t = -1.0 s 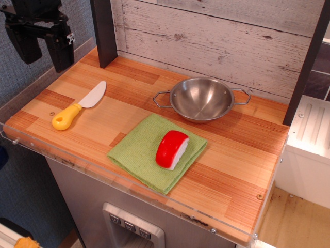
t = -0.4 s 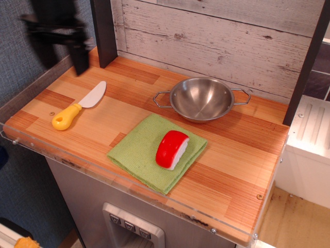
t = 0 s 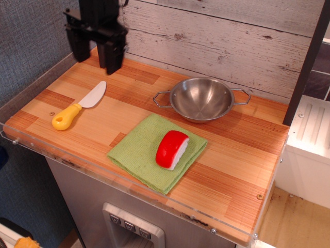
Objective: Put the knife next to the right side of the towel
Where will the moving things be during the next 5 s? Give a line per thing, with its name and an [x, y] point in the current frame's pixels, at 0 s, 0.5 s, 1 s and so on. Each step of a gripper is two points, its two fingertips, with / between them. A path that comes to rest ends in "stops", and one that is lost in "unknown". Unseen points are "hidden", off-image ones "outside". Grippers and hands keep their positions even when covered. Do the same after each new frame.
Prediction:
yellow-handled toy knife: [79, 107] [79, 107] [79, 107] [80, 107] [81, 108] [91, 104] [137, 81] [216, 116] [255, 130] [245, 151] [237, 166]
black robot gripper: [82, 60]/[113, 72] [72, 82]/[101, 94] [61, 103]/[88, 115] [58, 114]/[81, 125] [59, 118]/[79, 127] [69, 118]/[86, 124] [117, 97]/[135, 103] [190, 136]/[212, 145] [227, 152]/[252, 167] [218, 168]/[247, 182] [204, 162]/[239, 180]

